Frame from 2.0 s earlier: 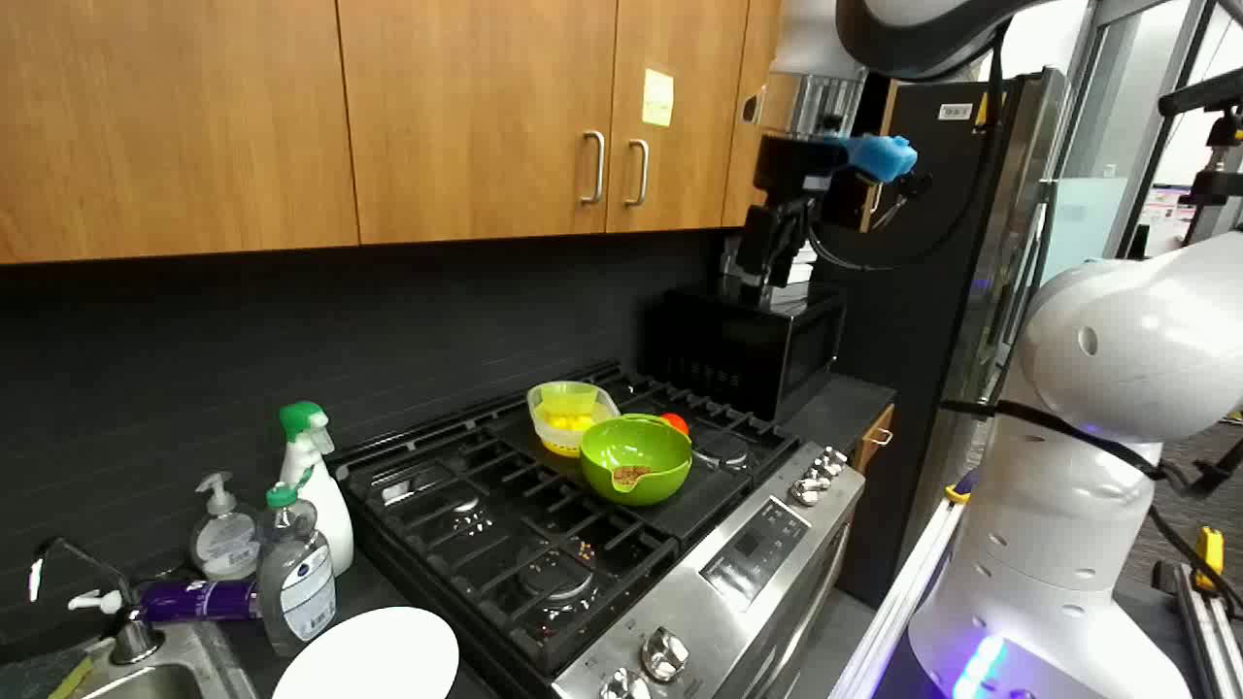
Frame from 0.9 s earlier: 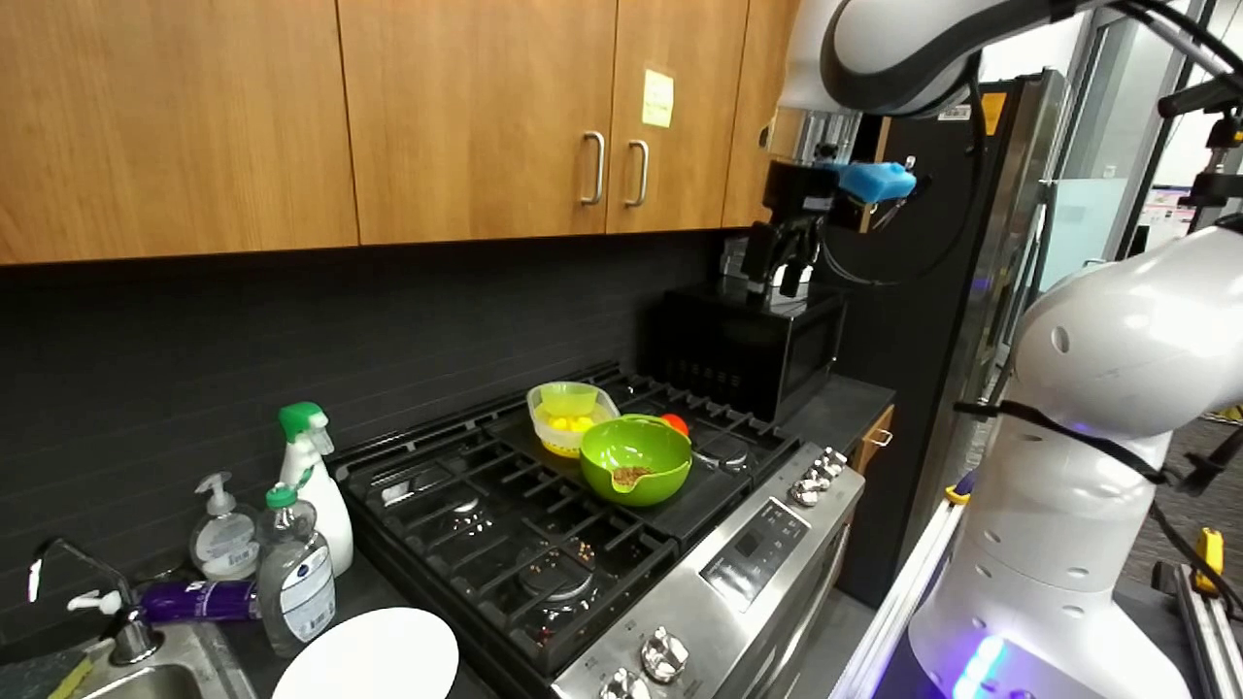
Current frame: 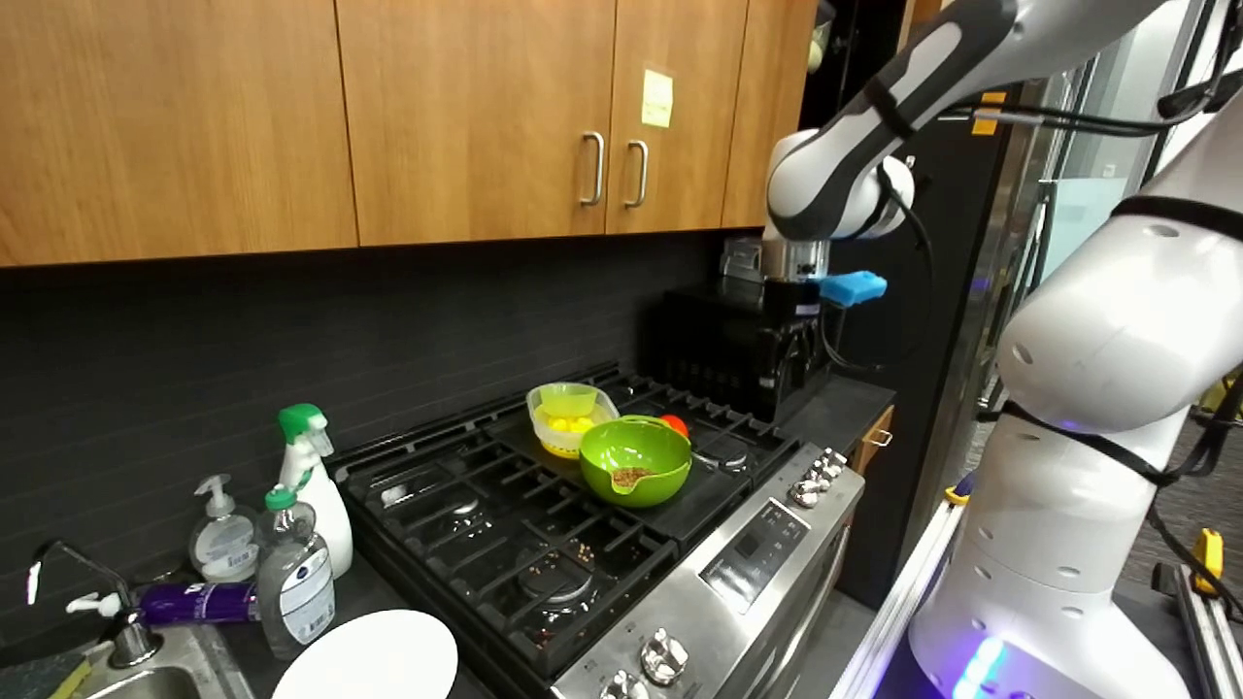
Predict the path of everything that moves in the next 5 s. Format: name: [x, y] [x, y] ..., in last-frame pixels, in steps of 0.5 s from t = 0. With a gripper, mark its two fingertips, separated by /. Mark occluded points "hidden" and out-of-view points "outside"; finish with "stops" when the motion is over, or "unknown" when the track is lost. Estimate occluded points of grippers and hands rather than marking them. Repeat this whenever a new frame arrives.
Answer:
gripper: [797, 385]/[771, 400] [794, 396]/[769, 411] [794, 395]/[769, 411] [785, 398]/[760, 414] [769, 419]/[744, 437] [758, 423]/[734, 441] [757, 423]/[733, 441] [736, 416]/[711, 431] [756, 441]/[733, 456] [763, 450]/[741, 467] [763, 450]/[741, 467]

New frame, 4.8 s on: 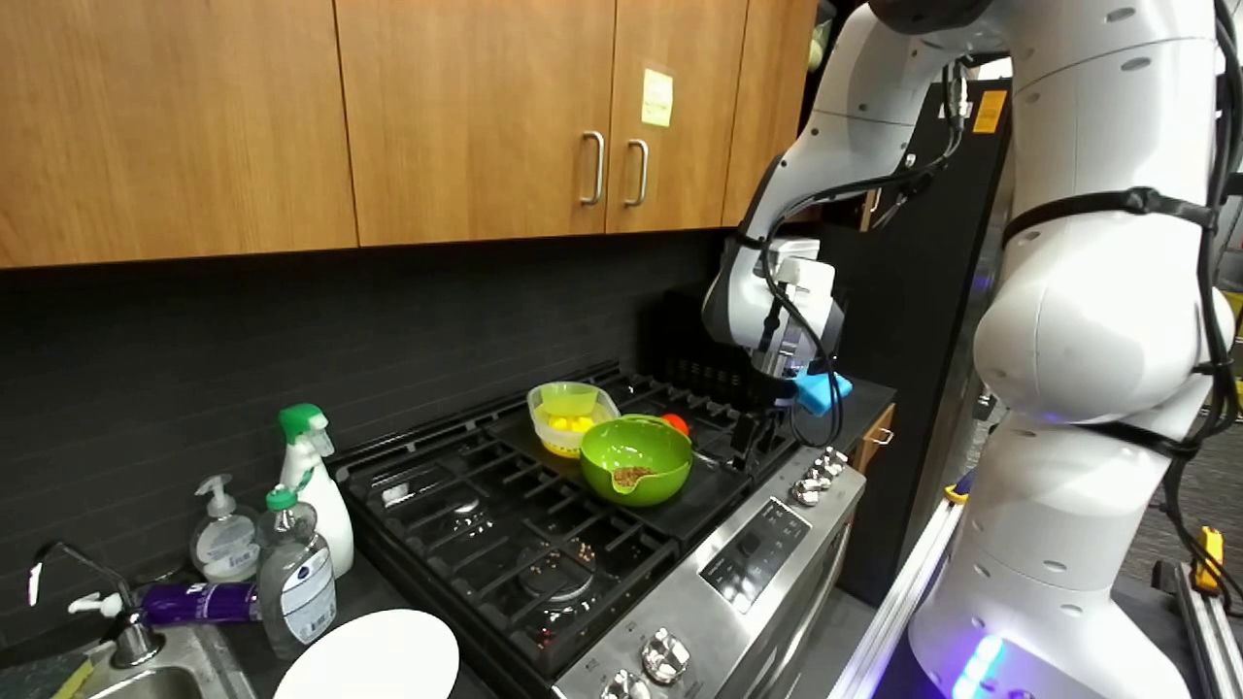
gripper: [763, 450]/[741, 467] [763, 450]/[741, 467] [749, 436]/[728, 453] [748, 443]/[726, 459] [730, 453]/[712, 469] [733, 453]/[719, 471] [726, 459]/[716, 477] [722, 471]/[713, 487] [722, 474]/[717, 484] [721, 467]/[711, 485] [708, 459]/[700, 474]

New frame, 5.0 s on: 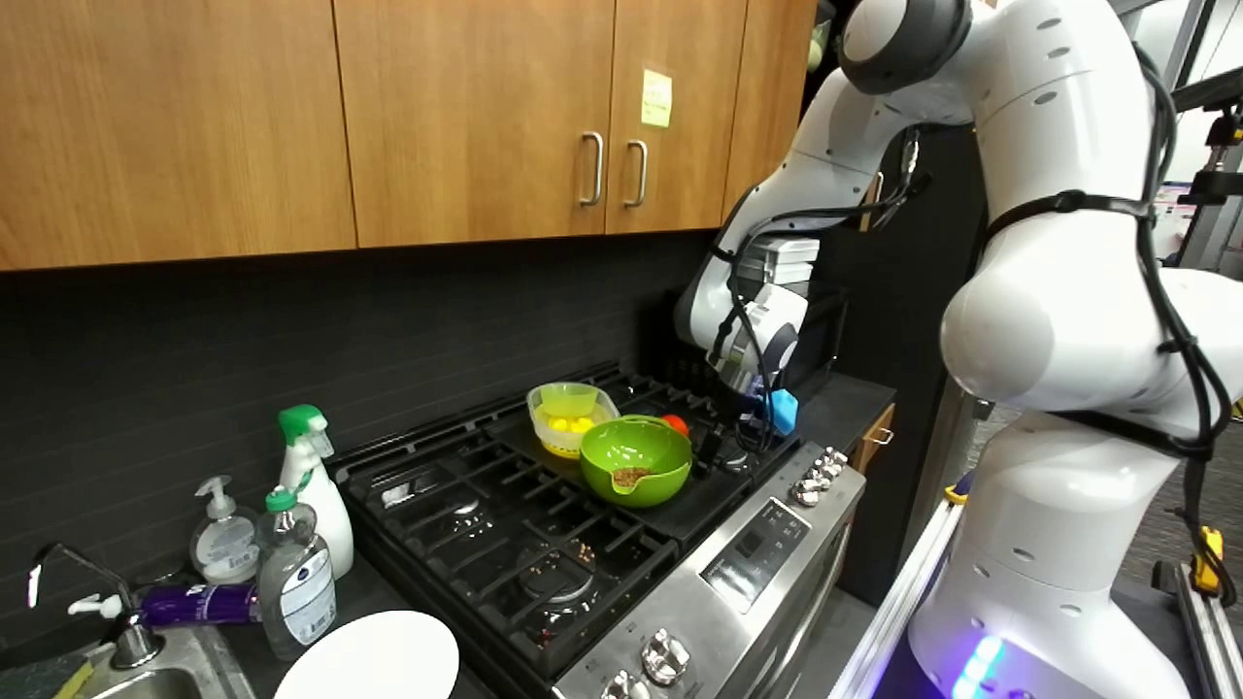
red measuring cup with metal handle: [680, 435] [680, 435] [685, 432] [690, 429] [696, 420] [706, 398] [711, 400] [698, 408] [693, 417] [704, 436] [719, 441]
gripper: [708, 459]/[700, 474] [706, 466]/[703, 470] [703, 468]/[702, 468] [712, 467]/[711, 468] [722, 453]/[720, 453] [731, 426]/[730, 426] [744, 433]/[743, 434] [729, 440]/[728, 441] [728, 445]/[727, 447] [746, 463]/[745, 465] [766, 465]/[766, 467]

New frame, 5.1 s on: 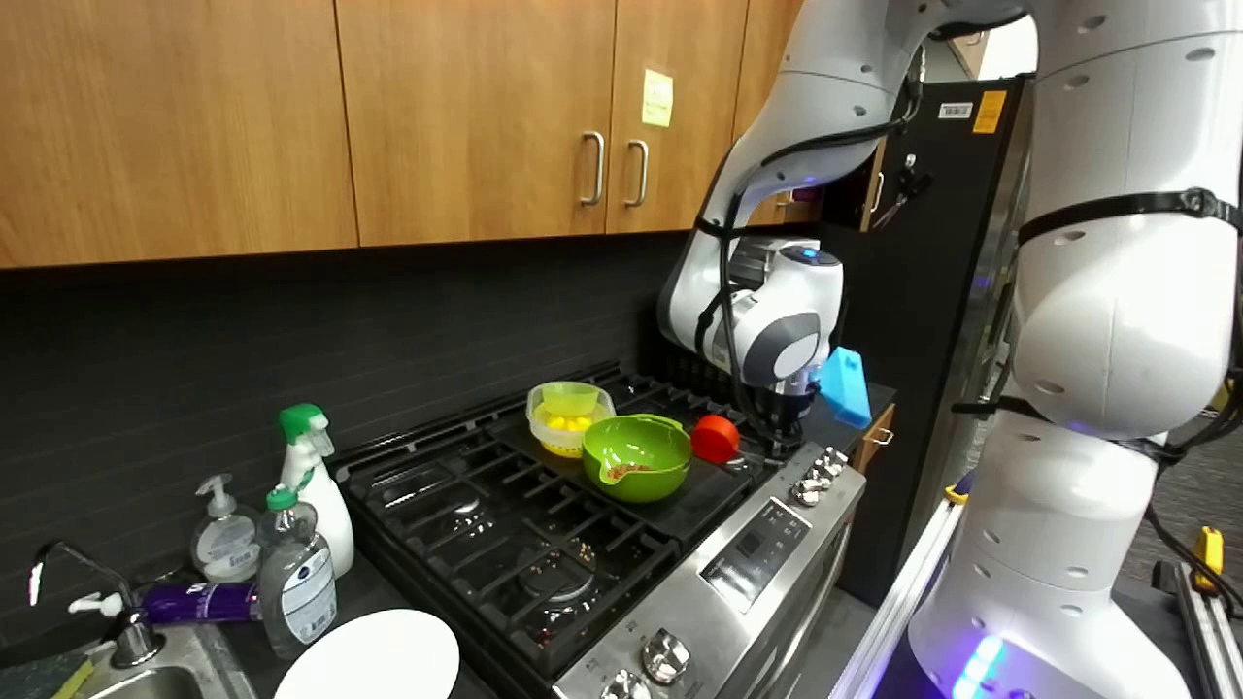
red measuring cup with metal handle: [723, 443] [728, 448] [728, 435] [696, 423] [684, 412] [680, 410] [681, 415] [688, 421] [688, 420] [688, 409] [693, 396]
gripper: [770, 466]/[770, 468] [778, 470]/[778, 472] [776, 459]/[776, 461] [743, 449]/[743, 450] [725, 437]/[724, 438] [721, 437]/[721, 439] [722, 437]/[721, 438] [732, 445]/[732, 447] [732, 440]/[732, 442] [734, 425]/[735, 427] [738, 409]/[738, 411]

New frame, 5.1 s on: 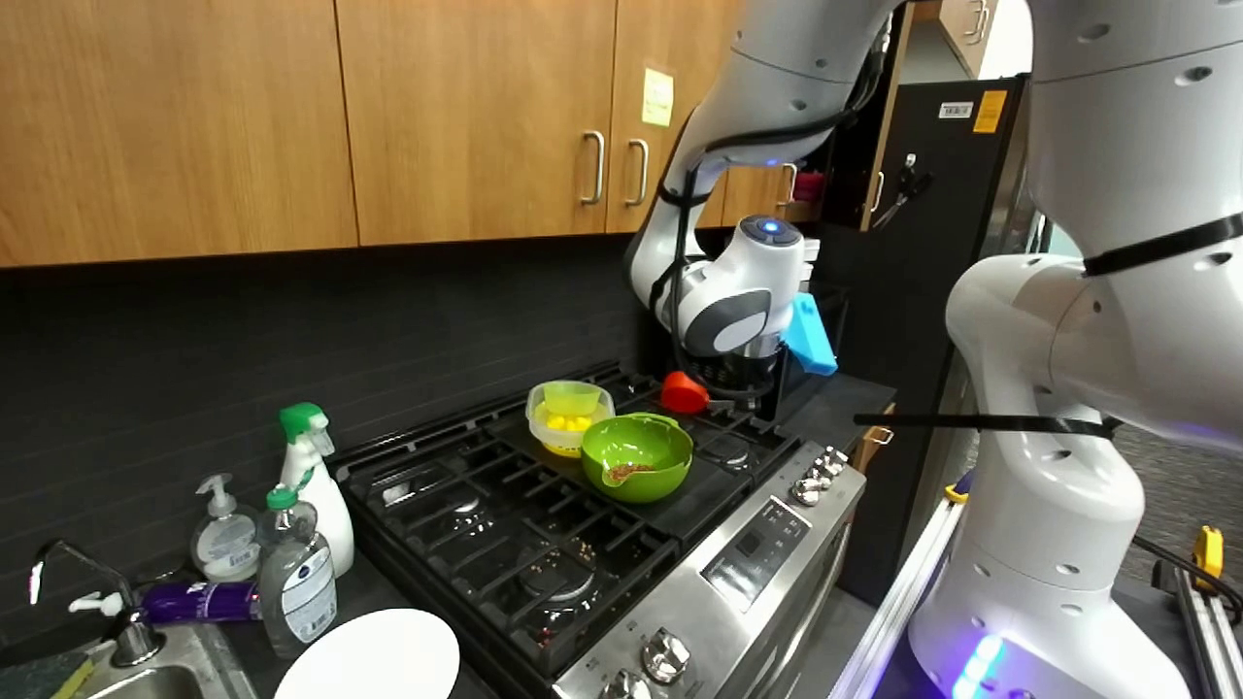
red measuring cup with metal handle: [693, 394] [704, 390] [688, 379] [683, 399] [697, 428] [698, 446] [680, 436] [659, 417] [669, 412] [688, 410] [688, 405]
gripper: [740, 407]/[740, 409] [754, 392]/[754, 395] [735, 381]/[736, 383] [733, 401]/[734, 404] [747, 428]/[748, 430] [748, 447]/[749, 449] [729, 443]/[730, 445] [705, 429]/[706, 431] [714, 424]/[715, 426] [734, 417]/[735, 419] [735, 405]/[736, 407]

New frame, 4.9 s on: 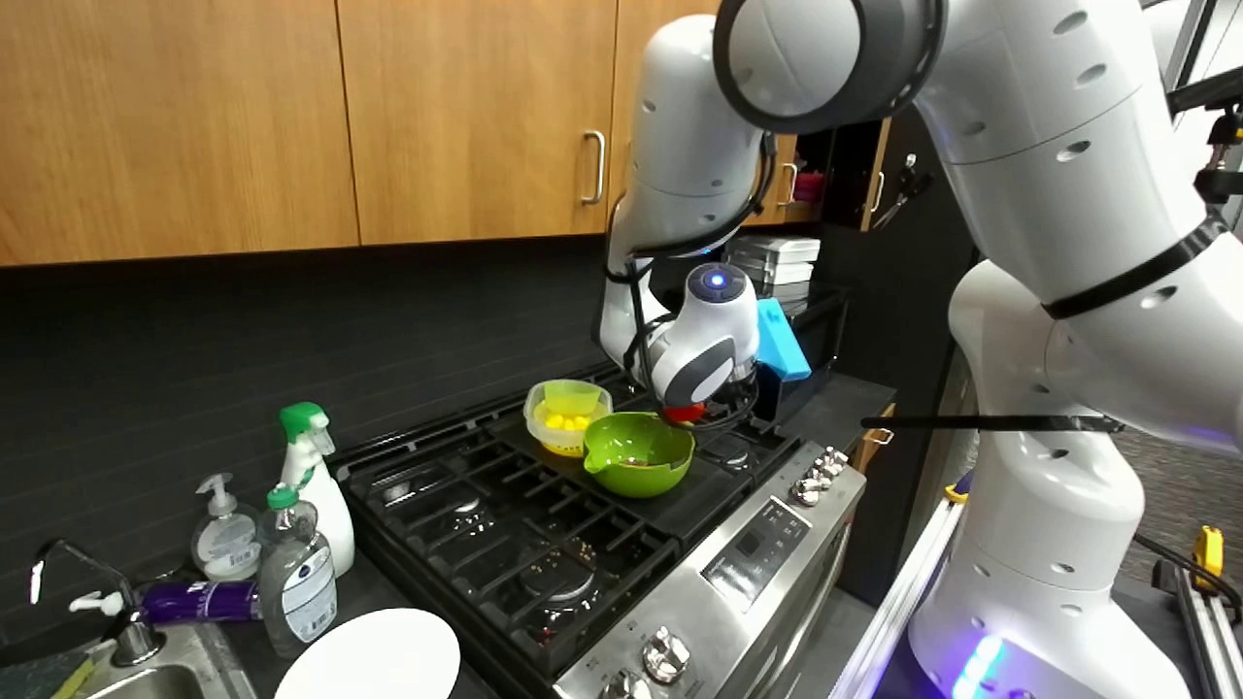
red measuring cup with metal handle: [689, 404] [678, 410] [666, 415] [668, 420] [679, 445] [684, 453] [662, 444] [632, 424] [623, 418] [633, 426] [621, 447]
gripper: [736, 406]/[736, 408] [719, 407]/[720, 409] [710, 410]/[711, 413] [707, 413]/[708, 415] [728, 452]/[729, 453] [732, 456]/[733, 458] [716, 450]/[717, 451] [675, 431]/[676, 434] [673, 406]/[674, 408] [699, 451]/[700, 453] [679, 459]/[680, 461]

